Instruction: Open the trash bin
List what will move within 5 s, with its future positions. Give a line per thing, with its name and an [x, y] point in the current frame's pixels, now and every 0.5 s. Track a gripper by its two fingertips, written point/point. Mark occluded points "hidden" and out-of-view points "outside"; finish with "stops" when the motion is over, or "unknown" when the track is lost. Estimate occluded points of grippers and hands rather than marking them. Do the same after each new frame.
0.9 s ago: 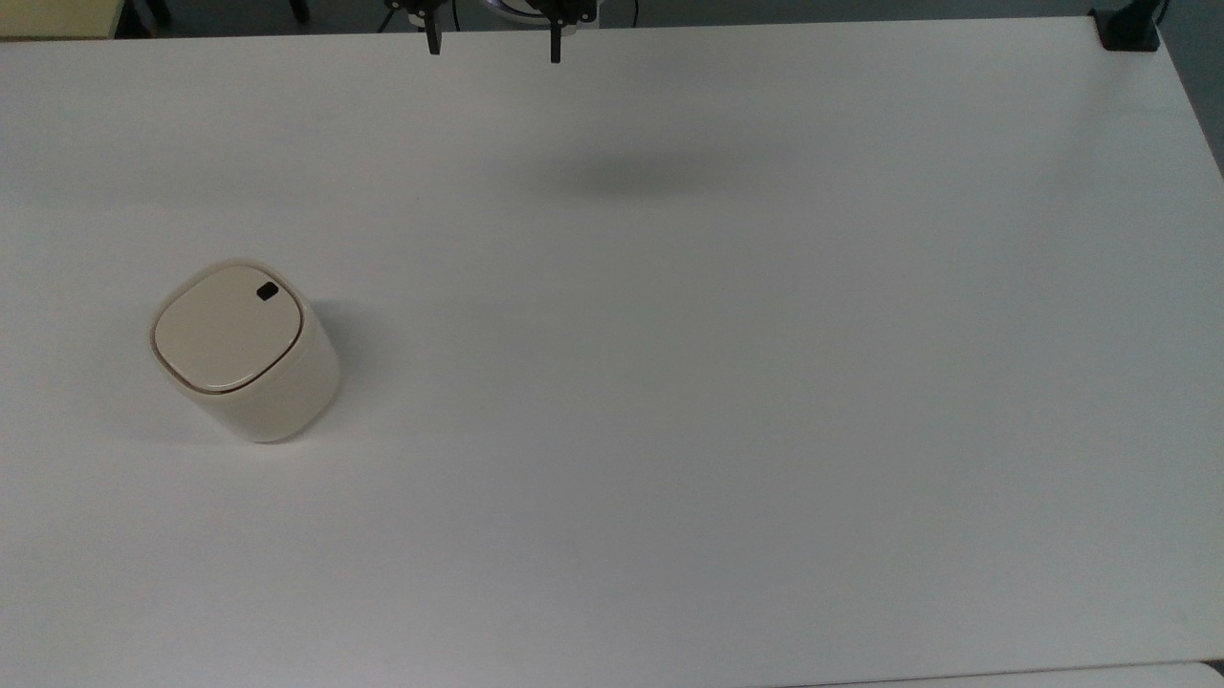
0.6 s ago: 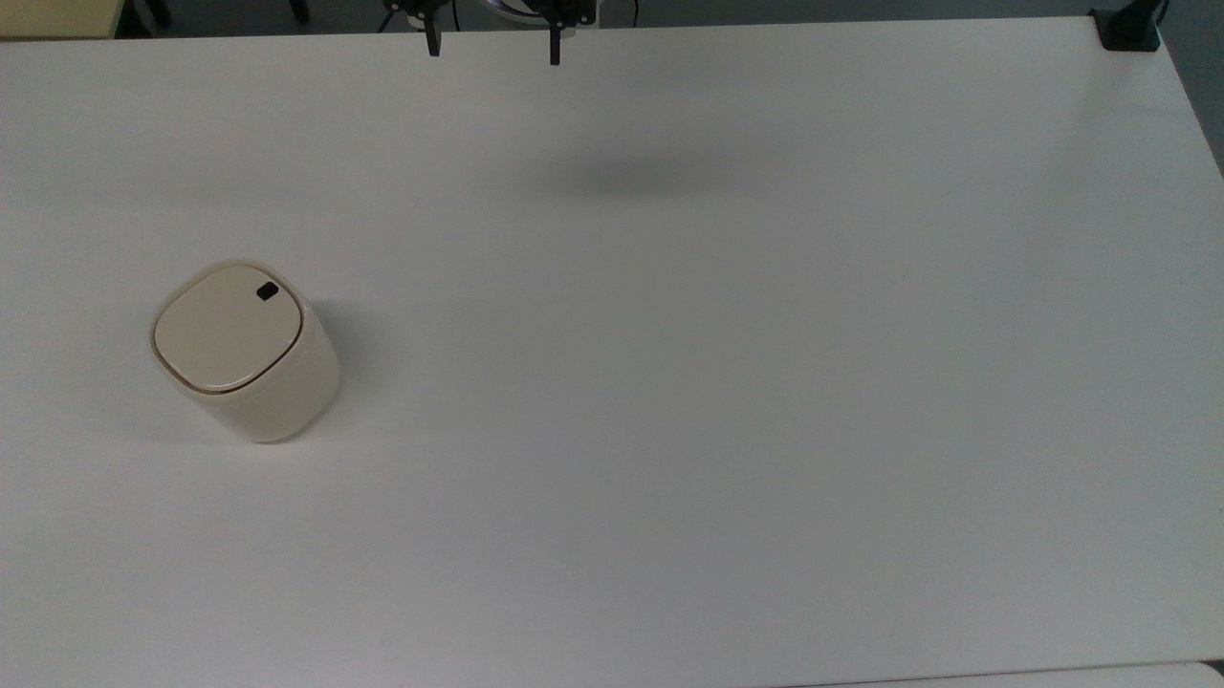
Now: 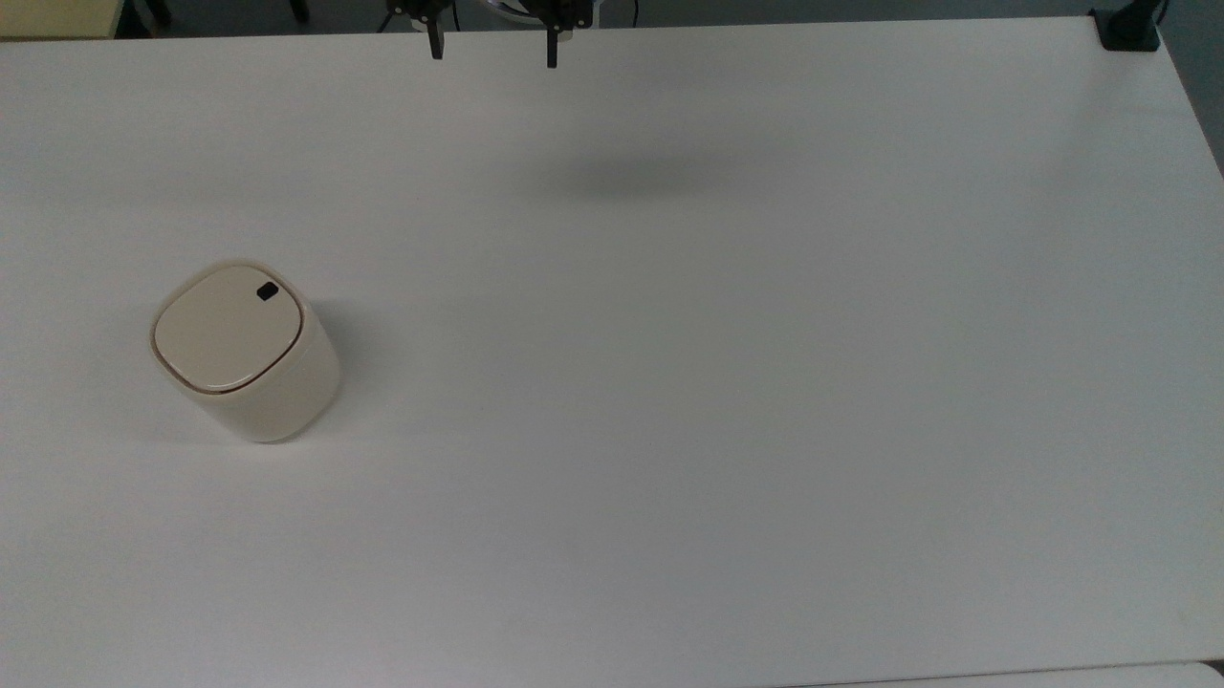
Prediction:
cream trash bin lid: [228, 329] [228, 329] [228, 329] [228, 329] [228, 329] [228, 329] [228, 327] [177, 334] stops
gripper: [444, 56]/[549, 63] [486, 72]/[509, 73] [480, 93]/[481, 93] [372, 177]/[373, 177] [274, 253]/[275, 253] [250, 306]/[251, 306] [253, 311]/[254, 311] [251, 253]/[252, 254] [376, 166]/[377, 166] [448, 106]/[459, 107] [412, 94]/[506, 103]

